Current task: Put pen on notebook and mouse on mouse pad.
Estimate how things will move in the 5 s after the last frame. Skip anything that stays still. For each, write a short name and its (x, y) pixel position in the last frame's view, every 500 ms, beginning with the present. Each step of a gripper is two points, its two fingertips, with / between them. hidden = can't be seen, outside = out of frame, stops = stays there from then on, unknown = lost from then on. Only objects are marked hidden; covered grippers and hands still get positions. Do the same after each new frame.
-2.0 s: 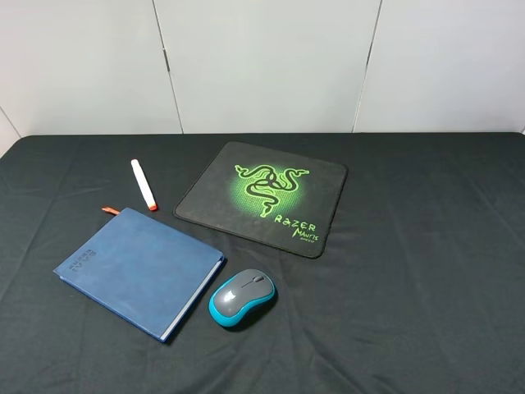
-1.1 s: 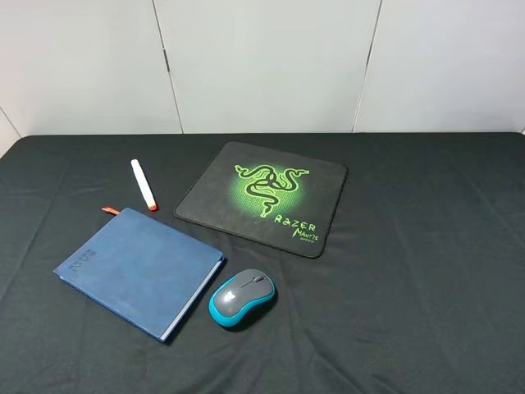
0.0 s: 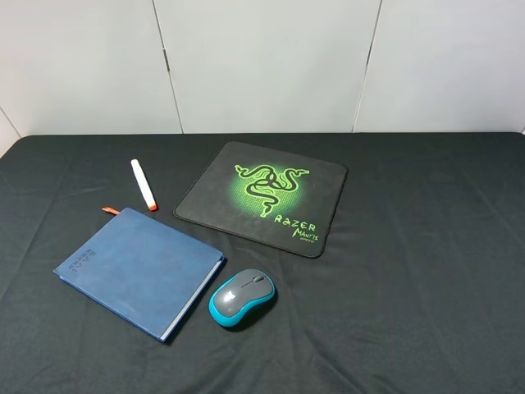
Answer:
gray and teal mouse: (242, 297) (242, 297) (242, 297) (242, 297) (242, 297) (242, 297) (242, 297) (242, 297) (242, 298) (242, 295) (237, 271)
right gripper: outside outside outside (302, 327)/(287, 307) (261, 314)/(252, 280) (249, 317)/(232, 274) (254, 328)/(227, 281) (258, 332)/(225, 284) (255, 321)/(229, 287) (250, 311)/(232, 285) (235, 291)/(234, 259)

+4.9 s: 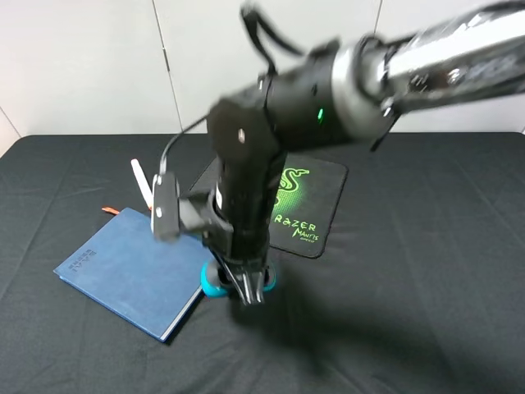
gray and teal mouse: (238, 278) (231, 230) (266, 188) (274, 181) (273, 190) (272, 195) stops
right gripper: (238, 299)/(234, 267) (220, 250)/(233, 220) (251, 204)/(271, 179) (261, 193)/(278, 173) (262, 199)/(278, 181) (259, 206)/(280, 183) (256, 209)/(285, 178) (251, 184)/(288, 152) (252, 127)/(299, 98) (315, 126)/(364, 90) (398, 179)/(450, 142)

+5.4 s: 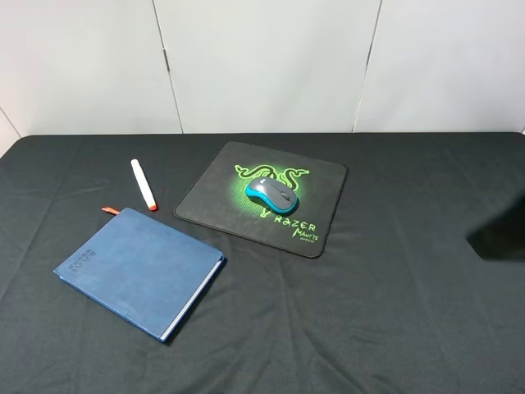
left gripper: outside outside outside outside outside outside outside outside outside (3, 162)/(42, 148) (32, 181)/(105, 170)

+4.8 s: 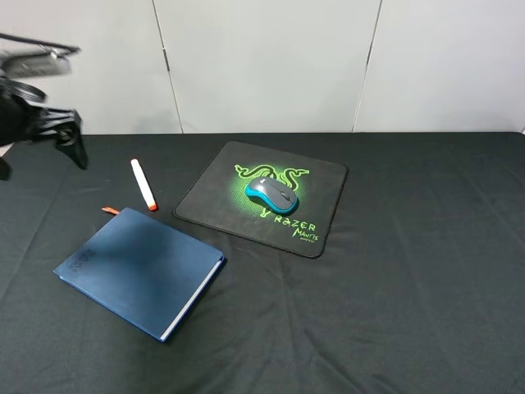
white pen with orange ends: (144, 185) (144, 185) (144, 185) (144, 185) (143, 185) (141, 181) (135, 162) (117, 142) (160, 146) (190, 156) (181, 174)
left gripper: (7, 180)/(85, 168) (59, 183)/(126, 173) (110, 186)/(167, 177) (113, 191)/(165, 184) (124, 192)/(157, 187) (136, 184)/(147, 181) (132, 165)/(139, 161) (122, 146)/(116, 137) (165, 152)/(158, 141) (195, 162)/(189, 150) (183, 181)/(179, 169)

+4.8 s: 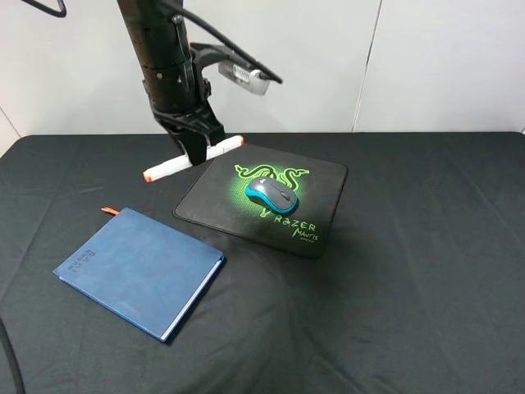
white pen with orange ends: (194, 158) (168, 191) (142, 224) (131, 244) (139, 245) (144, 247) stops
left gripper: (198, 164)/(192, 153) (167, 199)/(164, 186) (137, 233)/(136, 220) (123, 254)/(123, 240) (131, 255)/(130, 241) (138, 254)/(136, 238) (144, 250)/(140, 227) (142, 238)/(137, 209) (95, 210)/(91, 178) (59, 205)/(57, 174) outside

